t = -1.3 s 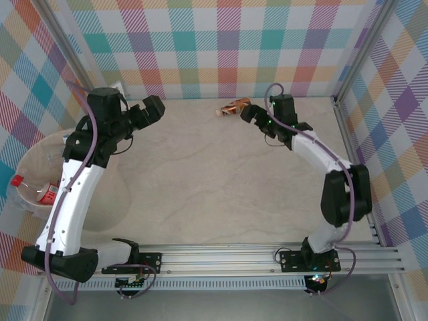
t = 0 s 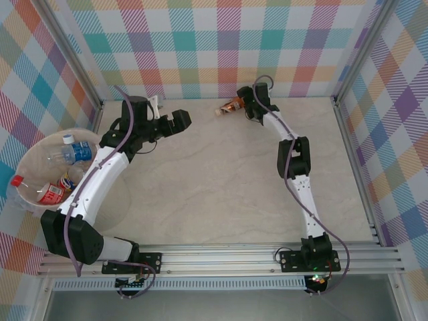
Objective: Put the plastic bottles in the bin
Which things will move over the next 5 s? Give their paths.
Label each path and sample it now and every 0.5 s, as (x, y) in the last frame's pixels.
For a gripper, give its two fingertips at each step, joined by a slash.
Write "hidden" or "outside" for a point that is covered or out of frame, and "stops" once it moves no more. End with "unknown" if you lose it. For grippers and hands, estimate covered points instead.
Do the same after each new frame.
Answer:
brown-label plastic bottle: (232, 106) (229, 105) (230, 112) (234, 121) (236, 127) (232, 128) (228, 129) (197, 103) (125, 100) (47, 135) hidden
robot's left gripper: (170, 126)/(189, 119) (172, 128)/(191, 120) (192, 131)/(213, 128) (210, 119)/(227, 127) (222, 123)/(234, 134) (229, 133)/(234, 139) (218, 140)/(224, 144) (196, 120)/(205, 122) (136, 123)/(147, 121) (51, 157)/(60, 149) (49, 184)/(59, 173)
robot's right gripper: (240, 94)/(247, 107) (238, 96)/(243, 103) (239, 118)/(246, 124) (251, 119)/(264, 131) (265, 118)/(278, 133) (269, 119)/(282, 133) (274, 120)/(289, 133) (275, 125)/(291, 134) (274, 127)/(289, 135) (270, 122)/(284, 131) (269, 114)/(283, 122)

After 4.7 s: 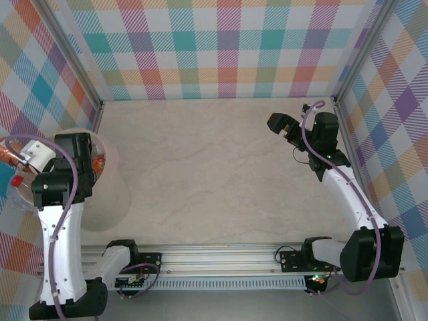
brown-label plastic bottle: (18, 158) hidden hidden (68, 175) hidden hidden (65, 176) stops
clear bottle with blue label: hidden (72, 153) (69, 152) (66, 151) hidden hidden (61, 150) stops
robot's left gripper: (44, 176)/(53, 166) (42, 187)/(62, 163) (53, 165)/(74, 141) (50, 166)/(66, 138) (76, 160)/(92, 135) (87, 145)/(106, 123) (149, 122)/(173, 115) (152, 140)/(177, 141) (132, 159)/(156, 158) (139, 160)/(161, 159) (132, 160)/(154, 156)
robot's right gripper: (269, 118)/(283, 127) (269, 115)/(283, 123) (270, 117)/(285, 125) (270, 117)/(285, 126) (270, 118)/(285, 127) (271, 119)/(286, 128) (281, 124)/(299, 135) (292, 147)/(315, 154) (289, 155)/(312, 159) (282, 155)/(303, 155) (282, 155)/(303, 155)

